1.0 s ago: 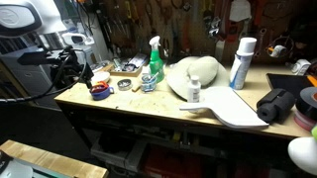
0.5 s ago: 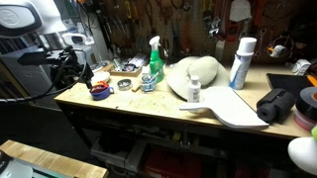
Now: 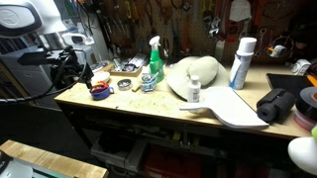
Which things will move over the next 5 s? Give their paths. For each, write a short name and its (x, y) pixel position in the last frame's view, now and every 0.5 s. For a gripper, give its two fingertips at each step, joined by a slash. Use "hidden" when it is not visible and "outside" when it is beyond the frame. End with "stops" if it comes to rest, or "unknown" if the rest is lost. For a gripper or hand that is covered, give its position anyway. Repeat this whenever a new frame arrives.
orange snack packet: (99, 88) (99, 88) (99, 88) (99, 88) (99, 88) (99, 88) (99, 86) (99, 84) (102, 81) (110, 84) (123, 91)
gripper: (91, 87)/(73, 88) (90, 78)/(74, 78) (85, 77)/(73, 70) (85, 85)/(76, 76) (88, 90)/(80, 81) (96, 92)/(89, 83) (97, 90)/(91, 83) (97, 89)/(92, 83) (102, 82)/(97, 76) (104, 86)/(102, 79) (117, 95)/(118, 87)

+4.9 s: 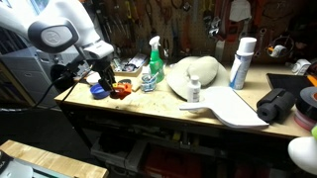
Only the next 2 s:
orange snack packet: (120, 90) (136, 93) (143, 93) (145, 97) (146, 100)
gripper: (115, 94)/(116, 87) (130, 96)/(135, 89) (137, 95)/(143, 89) (139, 100)/(145, 93) (138, 90)/(145, 82)

